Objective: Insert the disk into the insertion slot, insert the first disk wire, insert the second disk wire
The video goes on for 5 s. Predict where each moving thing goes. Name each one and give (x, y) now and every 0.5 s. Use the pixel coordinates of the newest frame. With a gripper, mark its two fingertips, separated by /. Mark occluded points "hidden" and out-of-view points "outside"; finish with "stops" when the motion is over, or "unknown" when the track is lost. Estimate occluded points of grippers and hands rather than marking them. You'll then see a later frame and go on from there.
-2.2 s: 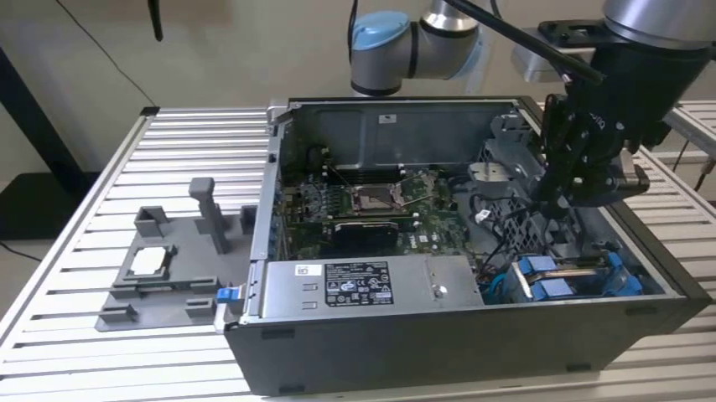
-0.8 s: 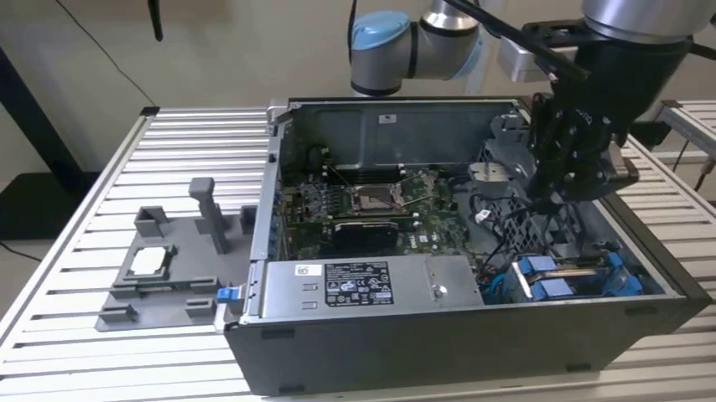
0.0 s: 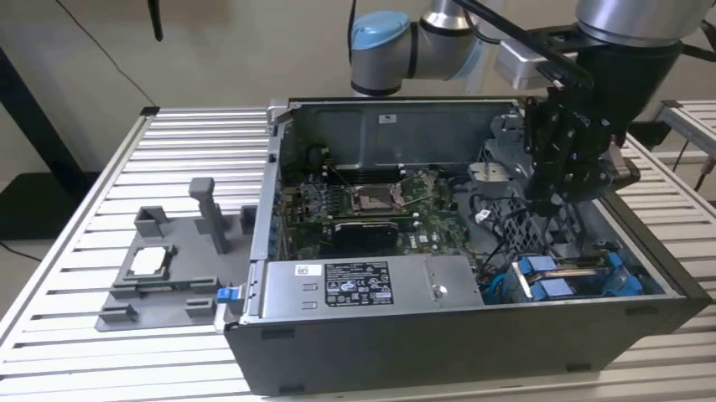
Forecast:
gripper: (532, 198)/(544, 213) (526, 197)/(538, 211) (519, 201)/(530, 215) (520, 201)/(531, 215) (521, 202)/(532, 216) (519, 202)/(529, 215) (522, 205)/(529, 213) (524, 207)/(531, 216) (526, 209)/(530, 214) (527, 210)/(529, 214) (529, 215)/(532, 219)

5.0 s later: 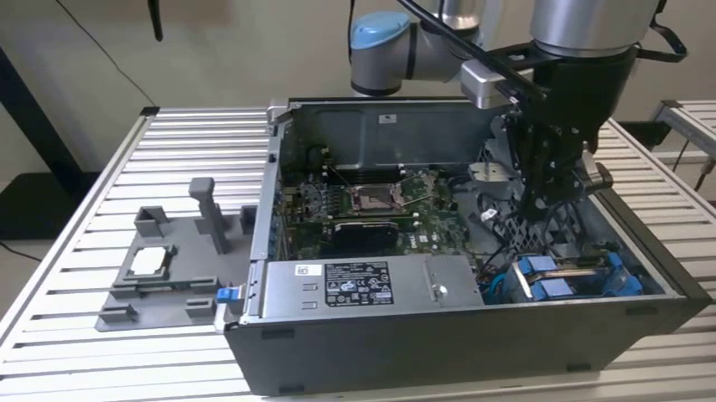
black disk cable: (505, 230) (508, 235) (515, 240) (520, 243) (523, 246) (524, 248) (525, 249) stops
gripper: (529, 215)/(532, 219) (537, 221)/(540, 225) (545, 226)/(548, 230) (552, 231)/(556, 235) (559, 232)/(562, 237) (562, 234)/(565, 238) (566, 238)/(569, 243) (568, 243)/(571, 247) (568, 246)/(571, 250) stops

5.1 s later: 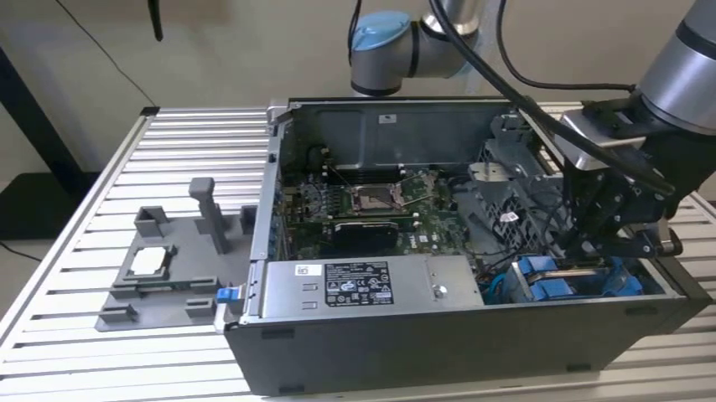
black disk cable: (527, 252) (527, 252) (528, 253) (528, 254) (528, 254) (529, 252) (530, 249) (530, 241) (523, 237) (515, 234) (510, 230)
gripper: (567, 249)/(570, 254) (567, 251)/(570, 255) (566, 253)/(569, 257) (567, 258)/(570, 263) (568, 255)/(572, 263) (573, 245)/(580, 255) (576, 240)/(583, 251) (577, 233)/(584, 244) (571, 227)/(578, 238) (550, 218)/(557, 229) (539, 205)/(545, 215)

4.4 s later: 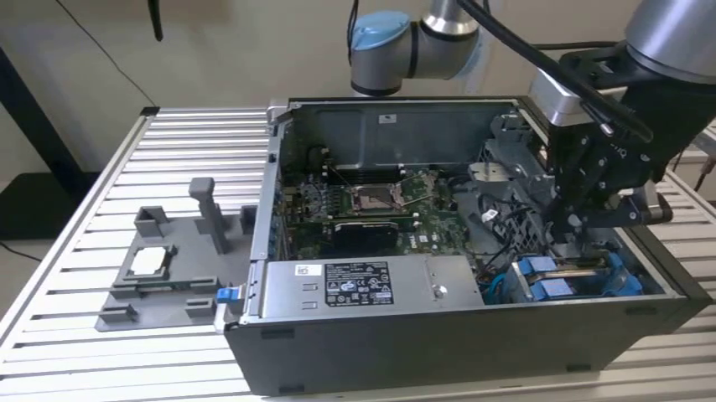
gripper: (552, 220)/(559, 231) (541, 208)/(548, 218) (532, 205)/(538, 215) (534, 208)/(541, 218) (536, 211)/(542, 221) (537, 213)/(543, 223) (535, 218)/(542, 228) (539, 221)/(541, 226) (547, 227)/(550, 231) (553, 234)/(556, 238) (560, 241)/(562, 245)

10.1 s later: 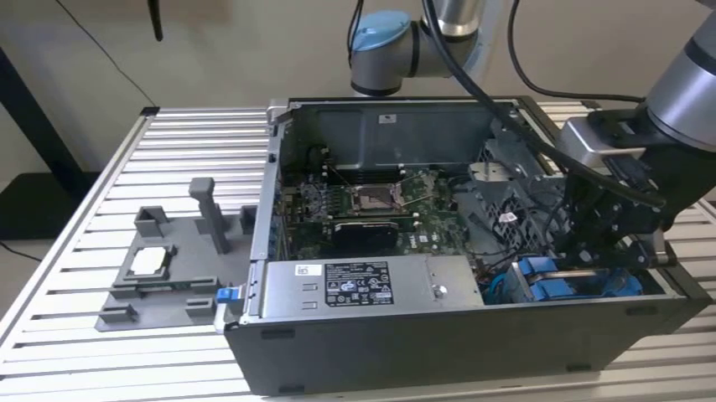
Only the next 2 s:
gripper: (563, 253)/(569, 264) (564, 251)/(571, 262) (565, 249)/(572, 260) (569, 244)/(576, 255) (573, 237)/(580, 249)

